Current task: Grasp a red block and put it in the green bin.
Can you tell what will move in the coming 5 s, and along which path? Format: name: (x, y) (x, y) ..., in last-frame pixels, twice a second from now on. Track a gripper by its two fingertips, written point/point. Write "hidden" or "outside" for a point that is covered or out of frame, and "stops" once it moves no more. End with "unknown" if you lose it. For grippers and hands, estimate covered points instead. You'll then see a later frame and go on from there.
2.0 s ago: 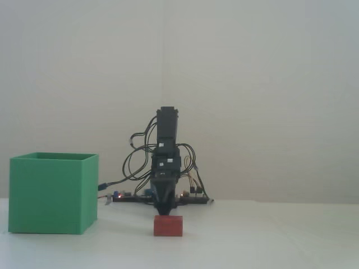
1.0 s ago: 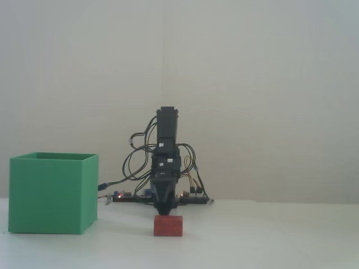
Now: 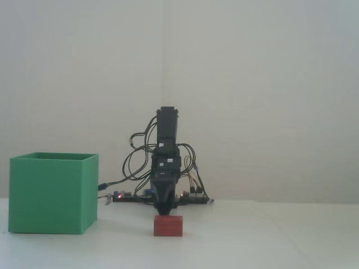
black robot gripper: (164, 213)/(164, 217) (164, 213)/(164, 217) (168, 177)/(168, 188) (178, 160)/(177, 167) (163, 150)/(164, 159) (157, 175)/(159, 176) (153, 178)/(159, 178) (157, 185)/(162, 184) (173, 204)/(173, 199) (178, 222)/(176, 213) (179, 233)/(177, 227)

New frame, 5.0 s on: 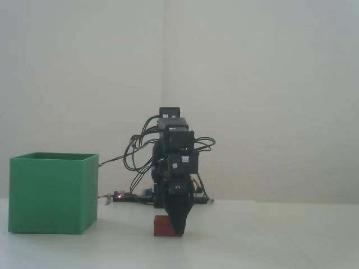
red block: (168, 226) (154, 217) (136, 147) (96, 156) (55, 165) hidden hidden hidden hidden hidden hidden
black robot gripper: (179, 233)/(177, 227) (159, 219)/(160, 214) (137, 141)/(142, 141) (95, 132)/(106, 139) (52, 123)/(69, 137) (47, 115)/(62, 133) (108, 71)/(117, 100) (155, 122)/(159, 145) (156, 166)/(161, 183) (156, 198)/(164, 211) (158, 198)/(165, 218)

